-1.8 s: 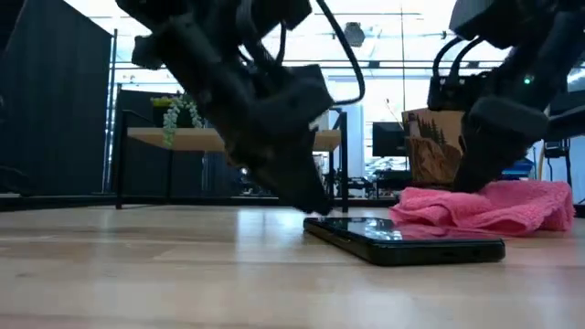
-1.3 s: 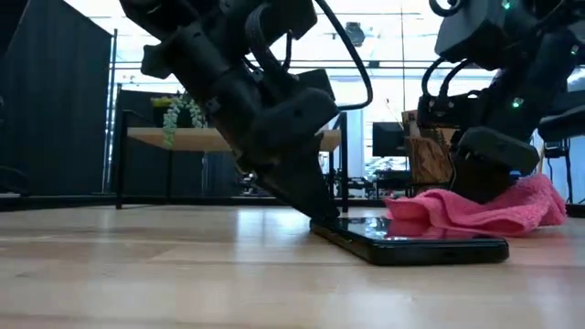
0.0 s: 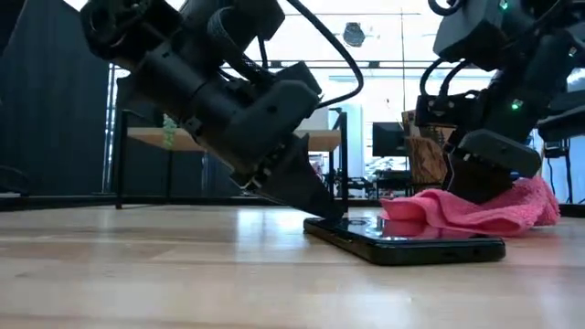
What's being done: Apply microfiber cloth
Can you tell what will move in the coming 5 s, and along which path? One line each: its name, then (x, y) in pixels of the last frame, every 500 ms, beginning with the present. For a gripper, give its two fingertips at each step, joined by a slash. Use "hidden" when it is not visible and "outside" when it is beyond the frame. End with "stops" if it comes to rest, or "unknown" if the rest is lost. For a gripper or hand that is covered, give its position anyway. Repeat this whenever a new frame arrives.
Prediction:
black smartphone: (403, 239) (403, 239) (397, 240) (391, 241) (396, 241) (399, 241) (414, 241) (412, 241) (396, 242) (402, 243) (434, 245)
pink microfiber cloth: (473, 208) (437, 181) (409, 183) (427, 212) (439, 212) (395, 210) (456, 222) (431, 206) (473, 198) (417, 149) (444, 142)
left gripper: (340, 218)/(334, 217) (341, 218)/(335, 217) (341, 219)/(335, 217) (340, 219)/(333, 218) (339, 219)/(333, 218) (339, 219)/(333, 218) (340, 219)/(334, 218) (341, 219)/(335, 217) (342, 218)/(335, 217) (341, 214)/(335, 212) (356, 193)/(350, 191)
right gripper: (459, 212)/(452, 207) (415, 169)/(409, 164) (384, 166)/(377, 161) (403, 205)/(395, 200) (414, 207)/(407, 202) (372, 201)/(366, 196) (438, 217)/(430, 211) (418, 208)/(410, 202) (477, 199)/(467, 193) (416, 125)/(408, 120) (442, 120)/(434, 115)

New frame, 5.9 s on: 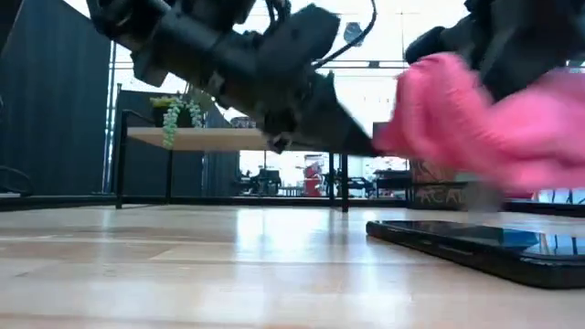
black smartphone: (492, 249) (466, 241) (427, 234) (426, 234) (424, 234) (421, 235) (420, 235) (422, 237) (431, 246) (467, 261) (494, 266)
pink microfiber cloth: (494, 130) (516, 162) (528, 174) (455, 205) (460, 181) (449, 193) (433, 201) (443, 184) (458, 197) (500, 180) (512, 78)
left gripper: (383, 154)/(377, 152) (392, 191)/(385, 189) (388, 219)/(380, 218) (387, 220)/(380, 218) (387, 220)/(379, 218) (386, 221)/(379, 219) (387, 223)/(380, 221) (390, 226)/(383, 223) (389, 227)/(381, 225) (371, 226)/(364, 224) (372, 226)/(367, 224)
right gripper: (489, 111)/(481, 106) (515, 145)/(507, 139) (536, 155)/(526, 150) (429, 194)/(422, 188) (432, 167)/(425, 161) (425, 178)/(418, 172) (405, 184)/(398, 178) (417, 167)/(410, 161) (451, 209)/(443, 202) (501, 182)/(492, 176) (516, 59)/(507, 54)

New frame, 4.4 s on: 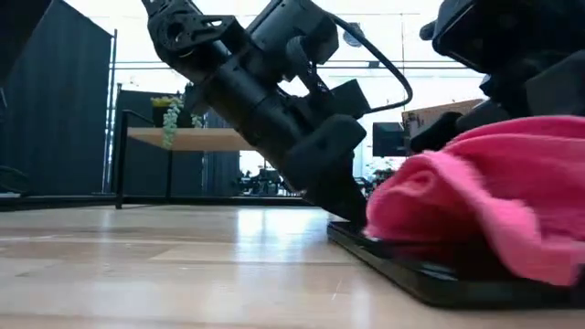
black smartphone: (462, 260) (488, 265) (433, 253) (373, 239) (375, 239) (373, 236) stops
pink microfiber cloth: (498, 201) (510, 98) (505, 153) (496, 217) (494, 191) (507, 228) (455, 186) (372, 173) (411, 197) (496, 190) (521, 184)
left gripper: (371, 227)/(364, 224) (372, 226)/(366, 224) (370, 223)/(364, 221) (363, 208)/(357, 206) (339, 177)/(333, 174) (318, 218)/(312, 217) (320, 218)/(314, 217) (319, 218)/(313, 217) (318, 218)/(312, 218) (318, 218)/(312, 218) (326, 194)/(319, 192)
right gripper: (498, 207)/(489, 200) (513, 84)/(504, 78) (510, 145)/(501, 138) (495, 215)/(487, 208) (485, 175)/(477, 169) (530, 219)/(521, 212) (428, 162)/(421, 157) (348, 157)/(343, 152) (414, 194)/(407, 188) (501, 181)/(494, 175) (484, 147)/(478, 143)

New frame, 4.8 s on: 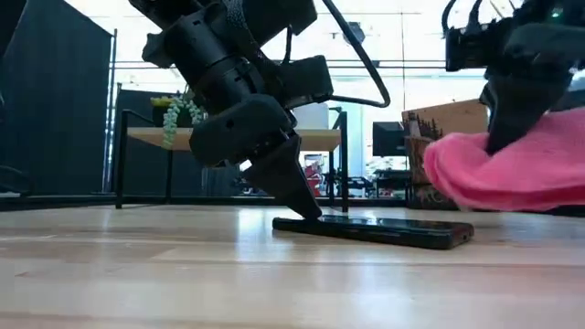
black smartphone: (373, 231) (373, 231) (373, 231) (368, 231) (354, 232) (349, 234) (348, 234) (347, 230) (349, 227) (362, 207) (355, 176)
pink microfiber cloth: (521, 166) (521, 202) (521, 204) (518, 202) (515, 200) (515, 200) (513, 201) (505, 199) (514, 200) (526, 200) (505, 198)
left gripper: (318, 218)/(312, 218) (335, 168)/(328, 168) (335, 171)/(326, 172) (320, 199)/(306, 191) (334, 232)/(311, 216) (338, 244)/(314, 226) (338, 244)/(316, 226) (344, 240)/(321, 225) (344, 240)/(321, 225) (344, 240)/(321, 225) (329, 162)/(308, 161)
right gripper: (492, 155)/(486, 151) (463, 154)/(457, 150) (403, 215)/(401, 213) (366, 206)/(379, 222) (354, 198)/(366, 222) (357, 194)/(364, 223) (361, 187)/(365, 220) (353, 175)/(360, 211) (353, 193)/(365, 217) (359, 186)/(367, 199) (373, 162)/(373, 168)

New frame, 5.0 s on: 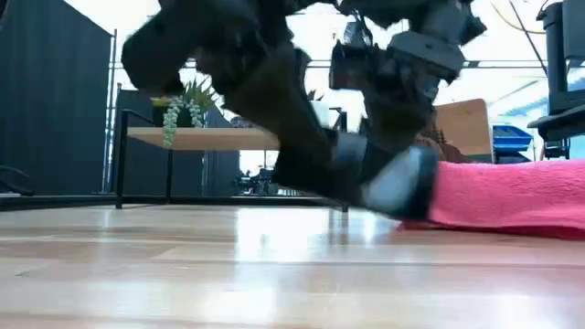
black smartphone: (355, 176) (281, 154) (267, 185) (241, 225) (241, 225) (241, 225) (236, 226) (232, 227) (233, 227) (239, 228) (273, 227)
left gripper: (329, 162)/(308, 161) (257, 40)/(251, 38) (257, 50)/(251, 48) (257, 50)/(251, 48) (248, 85)/(242, 83) (203, 196)/(194, 194) (228, 183)/(183, 182) (232, 182)/(174, 180) (200, 211)/(188, 211) (243, 214)/(218, 222) (273, 197)/(244, 216)
right gripper: (373, 162)/(373, 168) (306, 152)/(308, 156) (285, 190)/(292, 186) (294, 189)/(288, 184) (440, 179)/(420, 175) (346, 166)/(341, 161) (329, 201)/(322, 187) (315, 229)/(307, 209) (314, 229)/(306, 210) (321, 230)/(309, 212) (334, 229)/(316, 211)

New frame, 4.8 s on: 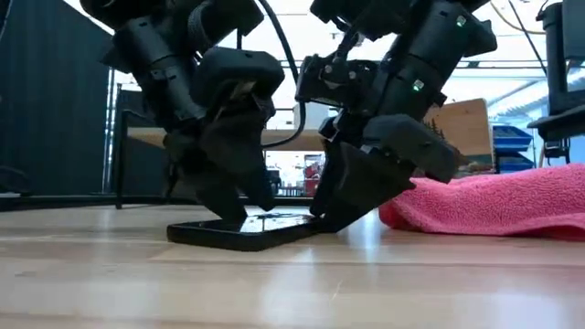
black smartphone: (249, 230) (309, 221) (318, 207) (286, 199) (260, 193) (269, 171) (264, 164) stops
left gripper: (271, 209)/(239, 222) (278, 179)/(252, 208) (299, 168)/(272, 198) (307, 180)/(282, 196) (301, 186)/(284, 190) (303, 156)/(288, 160) (300, 149)/(288, 152) (300, 146)/(288, 149) (302, 145)/(289, 148) stops
right gripper: (330, 231)/(314, 214) (341, 225)/(320, 206) (333, 221)/(317, 197) (325, 218)/(310, 196) (333, 180)/(316, 166) (361, 35)/(356, 31) outside outside outside outside outside

